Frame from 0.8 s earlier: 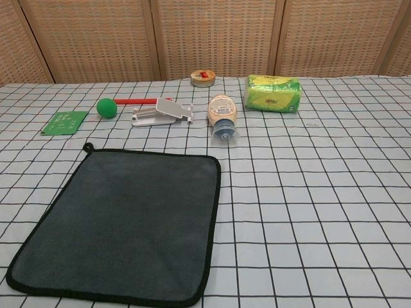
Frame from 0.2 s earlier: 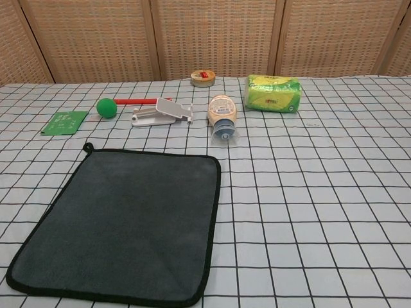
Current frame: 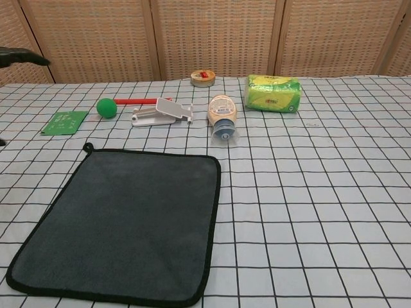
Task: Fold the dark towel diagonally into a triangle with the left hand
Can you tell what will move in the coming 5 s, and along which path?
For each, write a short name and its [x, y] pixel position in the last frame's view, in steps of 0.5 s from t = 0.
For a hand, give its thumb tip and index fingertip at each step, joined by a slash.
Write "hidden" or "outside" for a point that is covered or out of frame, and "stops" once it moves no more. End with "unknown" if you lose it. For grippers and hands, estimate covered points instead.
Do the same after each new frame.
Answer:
dark gray and yellow towel: [126, 226] [126, 226] [126, 226] [126, 226] [126, 226] [126, 226] [126, 226] [124, 227] [119, 230] [112, 234] [104, 239]
left robot hand: [5, 143]/[50, 63] [148, 133]/[173, 118] [195, 153]/[215, 145] [211, 162]/[227, 155] [210, 165]/[224, 158] [209, 166]/[219, 161] [208, 163]/[212, 160] [190, 163]/[195, 160] [143, 177]/[149, 174] [92, 205]/[98, 202] [61, 243]/[67, 239]

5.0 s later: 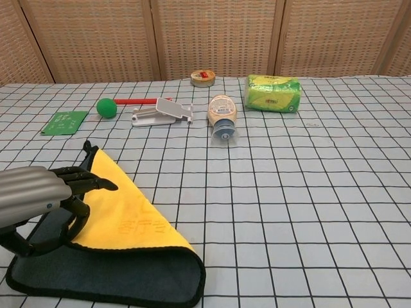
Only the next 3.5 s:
dark gray and yellow towel: [104, 239] [98, 241] [94, 243] [91, 243] [88, 244] [86, 245] stops
left robot hand: [61, 243]/[67, 239] [40, 257]/[46, 253] [24, 259]/[30, 255] [14, 263]/[20, 260] [5, 267]/[10, 264] [0, 271]/[4, 268] [0, 273]/[29, 250] [0, 275]/[69, 220]

